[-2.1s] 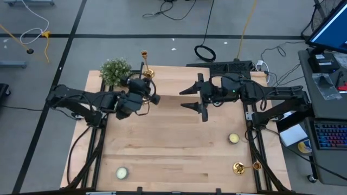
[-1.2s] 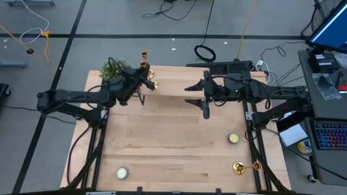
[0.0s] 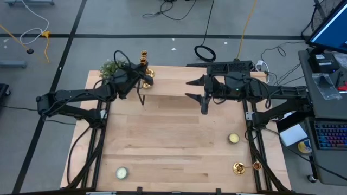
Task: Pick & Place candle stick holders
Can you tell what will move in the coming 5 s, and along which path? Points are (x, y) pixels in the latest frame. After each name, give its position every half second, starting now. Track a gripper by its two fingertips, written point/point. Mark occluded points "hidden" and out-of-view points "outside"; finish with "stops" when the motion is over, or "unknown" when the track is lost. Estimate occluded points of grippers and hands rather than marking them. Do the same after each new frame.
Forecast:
robot's left gripper: (147, 62)/(148, 62) (147, 62)/(148, 63) (146, 62)/(147, 62) (145, 61)/(147, 62) (143, 62)/(146, 63) (142, 60)/(148, 63) (140, 59)/(147, 62) (141, 59)/(148, 62) (139, 56)/(146, 59) (136, 48)/(144, 52) (133, 50)/(140, 55)
robot's right gripper: (185, 93)/(186, 84) (185, 93)/(186, 84) (185, 93)/(186, 84) (185, 93)/(186, 84) (185, 93)/(186, 84) (185, 93)/(186, 84) (185, 94)/(186, 85) (185, 94)/(186, 85) (185, 94)/(186, 85) (185, 94)/(186, 85) (194, 98)/(195, 90)

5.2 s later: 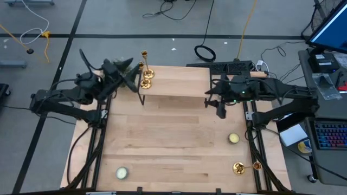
robot's left gripper: (134, 59)/(141, 65) (145, 78)/(150, 86) (157, 94)/(161, 101) (162, 103)/(167, 109) (165, 106)/(172, 112) (165, 108)/(171, 115) stops
robot's right gripper: (204, 102)/(205, 94) (227, 120)/(226, 114) (255, 125)/(250, 122) (270, 130)/(262, 127) (270, 138)/(264, 136) (263, 138)/(257, 134) (262, 159)/(256, 153) (265, 164)/(260, 156) (261, 167)/(256, 158) (258, 164)/(254, 155) (257, 165)/(253, 156)

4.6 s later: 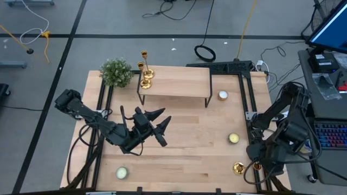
tall gold candlestick holder: (246, 168) (246, 168) (246, 168) (246, 168) (246, 168) (246, 168) (246, 168) (246, 168) (246, 168) (245, 167) (235, 162)
robot's left gripper: (165, 109)/(172, 116) (166, 109)/(172, 116) (165, 111)/(171, 118) (165, 112)/(172, 119) (168, 117)/(174, 125) (167, 116)/(172, 123) (164, 113)/(169, 120) (162, 116)/(167, 123) (156, 113)/(160, 119) stops
robot's right gripper: (258, 164)/(254, 155) (257, 165)/(253, 156) (257, 165)/(253, 156) (257, 165)/(253, 156) (257, 165)/(253, 157) (257, 165)/(253, 157) (257, 165)/(253, 157) (258, 168)/(254, 159) (258, 168)/(254, 159) (254, 165)/(253, 161) (246, 158)/(246, 158)

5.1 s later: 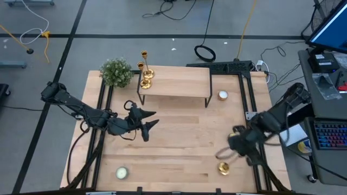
tall gold candlestick holder: (233, 161) (213, 146) (193, 131) (186, 124) (185, 124) (182, 125) (181, 125) (180, 128) (179, 130) (179, 130) (179, 124)
robot's left gripper: (157, 113)/(160, 120) (164, 112)/(165, 119) (167, 109)/(168, 116) (179, 111)/(181, 119) (189, 115)/(190, 122) (192, 113)/(193, 121) (192, 118)/(193, 122) (191, 122)/(192, 123) stops
robot's right gripper: (240, 154)/(239, 153) (215, 135)/(215, 134) (196, 119)/(196, 119) (192, 116)/(192, 116) (192, 115)/(192, 115) (189, 117)/(189, 117) (188, 119)/(188, 119) (189, 121)/(188, 117) (190, 121)/(189, 117) (192, 121)/(191, 116) (196, 118)/(195, 113)

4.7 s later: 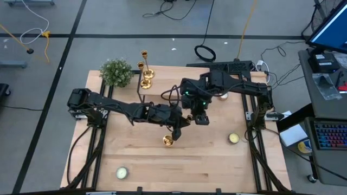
tall gold candlestick holder: (178, 130) (179, 119) (176, 94) (168, 70) (167, 68) (165, 66) stops
robot's left gripper: (190, 123)/(190, 124) (189, 117)/(189, 118) (178, 74)/(179, 75) (169, 55)/(170, 55) (168, 54)/(169, 54) (165, 53)/(166, 53) (165, 51)/(167, 51) (164, 51)/(166, 52) (163, 50)/(166, 51) (161, 51)/(166, 52) (159, 51)/(164, 52)
robot's right gripper: (193, 120)/(192, 115) (199, 116)/(199, 111) (212, 107)/(210, 101) (215, 111)/(214, 106) (217, 103)/(215, 97) stops

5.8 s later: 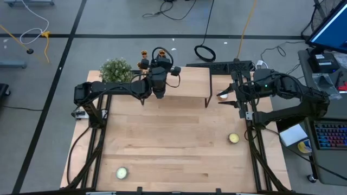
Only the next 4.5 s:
robot's left gripper: (159, 53)/(164, 54) (156, 53)/(163, 55) (155, 53)/(163, 55) (153, 53)/(161, 54) (153, 53)/(161, 54) (153, 53)/(161, 54) (153, 53)/(161, 54) (149, 53)/(161, 56) stops

